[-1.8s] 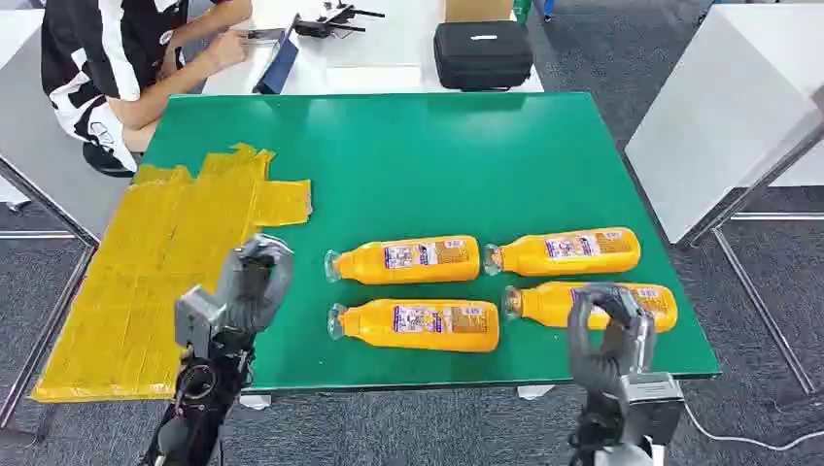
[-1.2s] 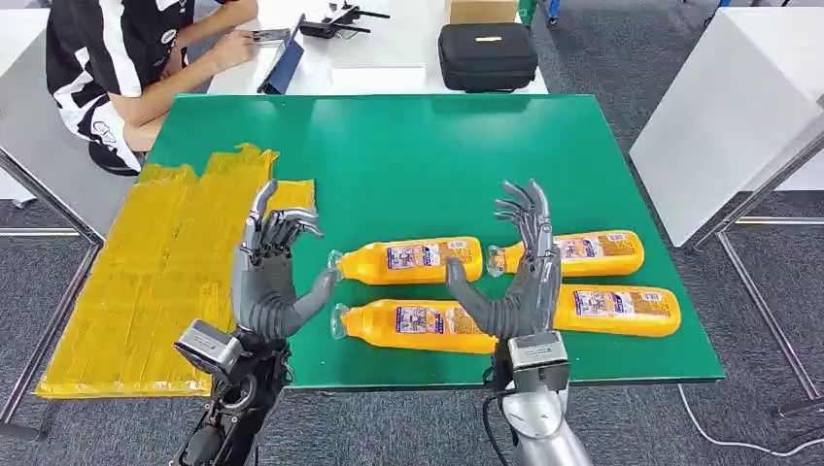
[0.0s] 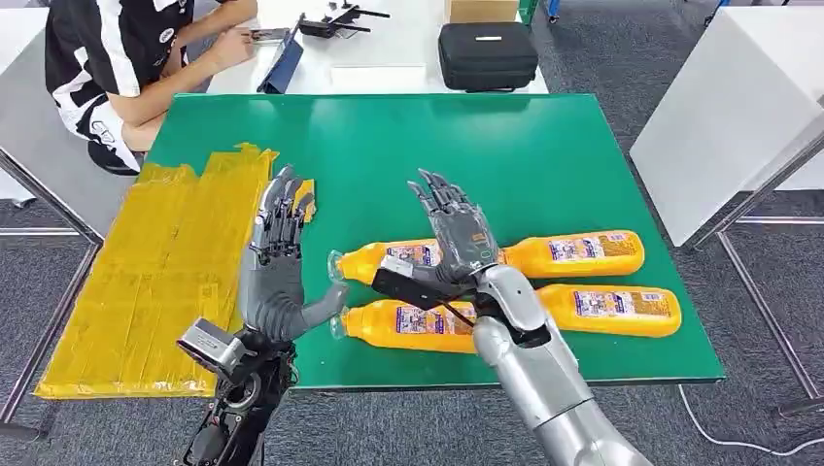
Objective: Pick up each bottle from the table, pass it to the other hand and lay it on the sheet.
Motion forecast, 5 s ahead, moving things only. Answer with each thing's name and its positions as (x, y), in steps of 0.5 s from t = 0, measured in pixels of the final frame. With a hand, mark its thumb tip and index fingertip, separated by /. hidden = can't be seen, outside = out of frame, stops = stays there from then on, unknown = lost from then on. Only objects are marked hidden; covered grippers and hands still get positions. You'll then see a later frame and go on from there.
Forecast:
orange detergent bottle: (408, 261) (408, 261) (408, 261) (408, 261) (408, 261) (408, 261) (409, 261) (411, 261) (413, 261) (409, 249) (403, 229)
left robot hand: (344, 288)/(288, 167) (347, 286)/(293, 166) (348, 286)/(296, 167) (348, 286)/(296, 167) (348, 286)/(296, 168) (350, 284)/(301, 170) (355, 281)/(309, 171) (359, 280)/(313, 169) (362, 279)/(318, 168) stops
right robot hand: (403, 259)/(409, 183) (400, 263)/(399, 204) (415, 275)/(414, 215) (422, 279)/(422, 219) (422, 279)/(423, 220) (428, 280)/(429, 223) (439, 282)/(439, 229) (441, 282)/(442, 231) (443, 282)/(445, 233) (442, 275)/(447, 224) (438, 263)/(449, 208)

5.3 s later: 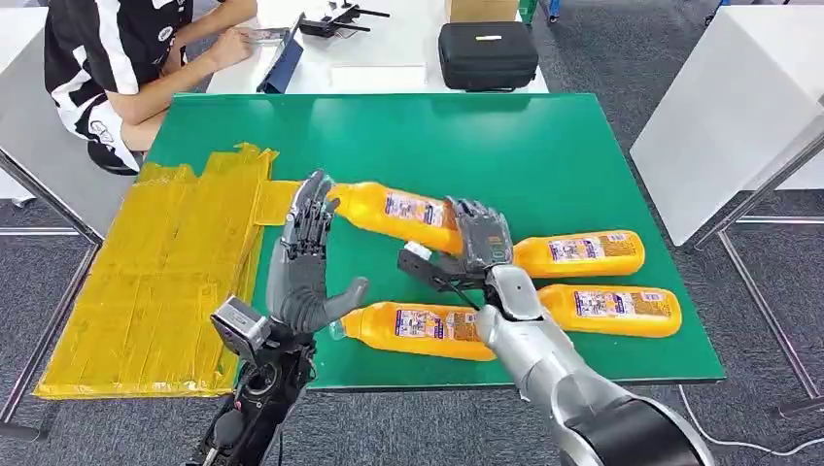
orange detergent bottle: (399, 216) (449, 188) (460, 174) (414, 182) (372, 188) (420, 175) (409, 180) (368, 200) (342, 212) (338, 212) (329, 216)
left robot hand: (364, 281)/(321, 171) (366, 272)/(321, 164) (368, 257)/(323, 158) (372, 233)/(331, 156) (372, 225)/(326, 157) (389, 232)/(357, 133) (391, 232)/(353, 136) (382, 228)/(341, 134) (374, 225)/(337, 139) (369, 224)/(346, 157) (363, 225)/(339, 169)
right robot hand: (435, 256)/(449, 198) (455, 238)/(492, 187) (454, 232)/(503, 182) (421, 243)/(468, 186) (390, 251)/(427, 191) (426, 237)/(469, 185) (425, 241)/(463, 182) (398, 257)/(428, 190) (380, 268)/(404, 197) (375, 270)/(398, 201) (370, 278)/(393, 207)
human hand on the left: (241, 30)/(252, 36) (242, 30)/(254, 36) (245, 31)/(258, 36) (249, 32)/(264, 35) (252, 32)/(269, 35) (251, 32)/(268, 35) (246, 28)/(259, 33) stops

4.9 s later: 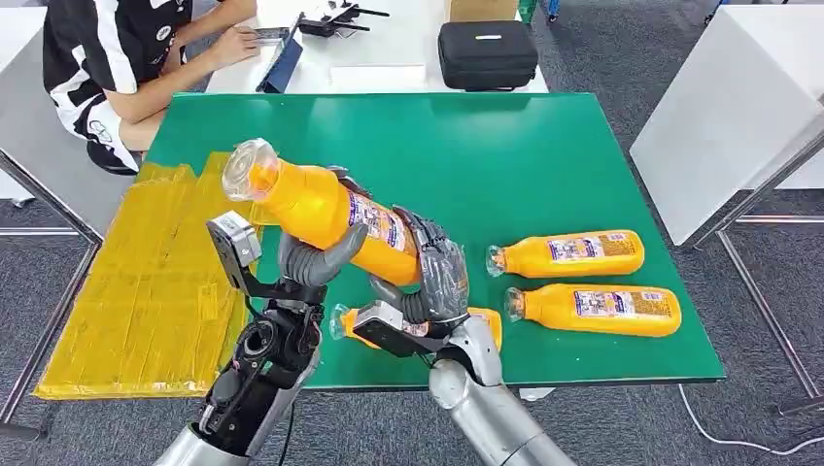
orange detergent bottle: (331, 216) (298, 207) (249, 203) (227, 228) (212, 256) (219, 246) (218, 259) stops
left robot hand: (363, 225)/(340, 169) (340, 218)/(300, 167) (285, 219)/(253, 174) (249, 245)/(257, 200) (241, 272)/(247, 230) (255, 265)/(247, 212) (286, 263)/(269, 198) (303, 244)/(270, 165) (310, 230)/(246, 147) (296, 231)/(193, 142) (287, 231)/(172, 139)
right robot hand: (372, 277)/(394, 207) (382, 286)/(424, 210) (413, 295)/(486, 215) (426, 297)/(500, 219) (426, 303)/(494, 225) (422, 304)/(479, 225) (416, 321)/(436, 238) (424, 345)/(430, 266) (438, 364)/(436, 291) (445, 357)/(446, 294) (450, 352)/(453, 292)

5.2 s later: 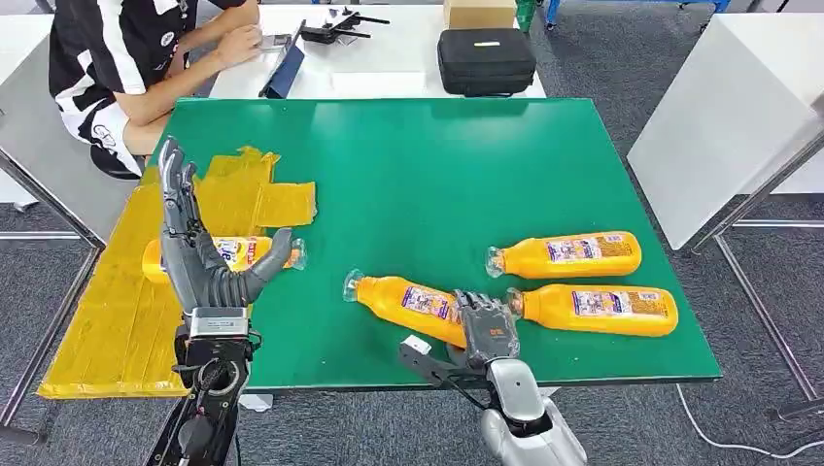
orange detergent bottle: (218, 259) (218, 259) (218, 259) (217, 259) (215, 261) (196, 192) (258, 83) (294, 77) (300, 81) stops
orange detergent bottle: (427, 312) (440, 287) (465, 246) (452, 237) (406, 245) (359, 264) (351, 270) (347, 272) (346, 272) (332, 261) (302, 237)
left robot hand: (286, 230)/(171, 138) (301, 242)/(206, 145) (341, 268)/(297, 170) (380, 288)/(366, 206) (382, 287)/(360, 210) (376, 284)/(364, 202) (371, 284)/(359, 202) (367, 283)/(356, 202) (366, 281)/(354, 218) (357, 264)/(338, 217) (335, 235)/(304, 194)
right robot hand: (452, 350)/(456, 291) (459, 333)/(478, 274) (468, 296)/(516, 239) (457, 288)/(504, 233) (422, 297)/(456, 239) (385, 315)/(407, 250) (377, 323)/(397, 257) (375, 325)/(393, 260) (375, 327)/(393, 260) (377, 328)/(404, 256) (388, 323)/(433, 245)
human hand on the left: (250, 28)/(263, 36) (246, 25)/(259, 30) (241, 24)/(252, 33) (225, 57)/(226, 72) (176, 234)/(157, 270) (167, 167)/(148, 197) (234, 77)/(252, 110) (278, 91)/(301, 114) (256, 57)/(271, 70) (238, 31)/(250, 37) (240, 32)/(252, 37)
human hand on the right: (185, 55)/(176, 79) (183, 54)/(174, 77) (181, 56)/(177, 80) (176, 67)/(189, 90) (162, 71)/(188, 91) (163, 71)/(189, 91) (165, 64)/(182, 86) (166, 63)/(181, 86) (172, 58)/(181, 84) stops

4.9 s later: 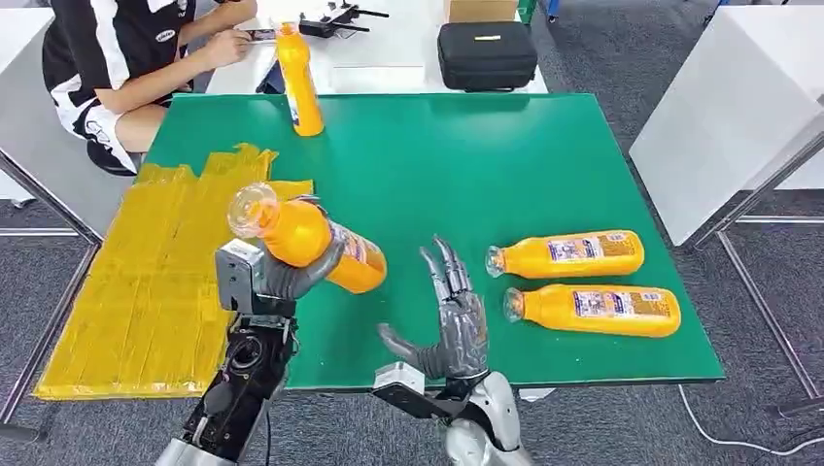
orange detergent bottle: (310, 241) (282, 230) (282, 230) (277, 236) (250, 249) (224, 263) (215, 261) (227, 249) (232, 257) stops
left robot hand: (341, 237)/(313, 197) (320, 232)/(283, 190) (311, 240)/(283, 193) (298, 252)/(283, 201) (276, 264)/(270, 216) (254, 277)/(258, 231) (245, 275)/(244, 229) (268, 264)/(249, 208) (313, 264)/(280, 187) (283, 272)/(239, 180) (283, 275)/(239, 180)
right robot hand: (381, 327)/(422, 248) (416, 310)/(474, 237) (438, 303)/(505, 236) (442, 303)/(509, 236) (445, 303)/(514, 236) (449, 303)/(518, 237) (443, 303)/(512, 237) (444, 305)/(500, 239) (475, 298)/(494, 235) (569, 266)/(606, 200) (587, 272)/(614, 198)

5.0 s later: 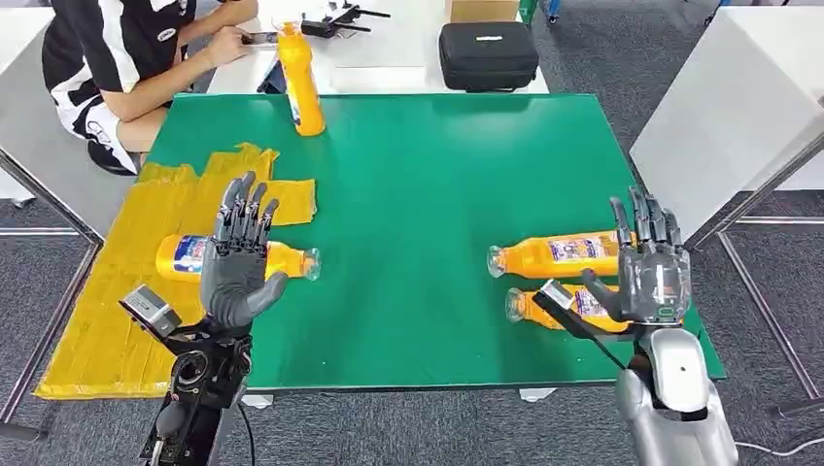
orange detergent bottle: (232, 260) (232, 260) (232, 260) (232, 260) (232, 260) (232, 260) (226, 255) (207, 228) (171, 163) (180, 42) (251, 76)
orange detergent bottle: (569, 254) (569, 254) (569, 254) (569, 254) (569, 254) (569, 254) (569, 254) (569, 255) (571, 255) (582, 264) (583, 268)
orange detergent bottle: (597, 308) (597, 308) (597, 308) (597, 308) (597, 308) (597, 308) (598, 314) (599, 319) (600, 321) (603, 332) (603, 332)
left robot hand: (283, 275)/(239, 180) (290, 276)/(249, 182) (298, 277)/(261, 184) (305, 276)/(270, 187) (309, 273)/(274, 191) (313, 270)/(278, 194) (311, 269)/(280, 195) (311, 268)/(281, 196) (312, 268)/(281, 196) (319, 268)/(291, 197) (328, 266)/(304, 197)
right robot hand: (587, 272)/(614, 198) (586, 275)/(604, 201) (581, 270)/(590, 197) (570, 258)/(574, 190) (563, 253)/(562, 192) (556, 247)/(551, 193) (567, 261)/(563, 211) (575, 270)/(571, 222) (578, 273)/(573, 225) (588, 286)/(587, 238) (591, 291)/(590, 248)
human hand on the left: (239, 30)/(251, 36) (241, 30)/(254, 36) (242, 31)/(257, 36) (233, 32)/(248, 35) (218, 35)/(232, 34) (203, 37)/(216, 32) (187, 153)/(180, 173) (172, 199)/(156, 232) (164, 138)/(154, 166) (184, 62)/(207, 81) (241, 89)/(266, 111)
human hand on the right: (179, 53)/(175, 79) (179, 53)/(175, 79) (179, 53)/(176, 80) (176, 57)/(181, 83) (172, 65)/(186, 87) (167, 72)/(192, 90) (165, 71)/(190, 89) stops

